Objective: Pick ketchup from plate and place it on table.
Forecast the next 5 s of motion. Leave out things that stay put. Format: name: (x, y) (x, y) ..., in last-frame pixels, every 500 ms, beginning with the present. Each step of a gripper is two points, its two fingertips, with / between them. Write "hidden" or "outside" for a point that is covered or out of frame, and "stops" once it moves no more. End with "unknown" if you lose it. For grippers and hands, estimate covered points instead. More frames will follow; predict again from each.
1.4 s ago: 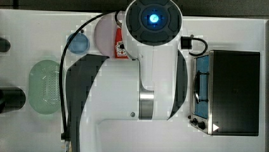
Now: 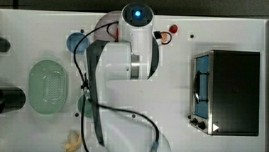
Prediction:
gripper: (139, 65)/(121, 56) (138, 56)/(121, 53) (140, 46)/(122, 45) (136, 40)/(119, 39) (131, 38)/(120, 38) (132, 41)/(121, 41) (139, 35)/(125, 34) (156, 42)/(140, 40) (158, 76)/(143, 73) (151, 92)/(139, 89) (155, 89)/(138, 84)

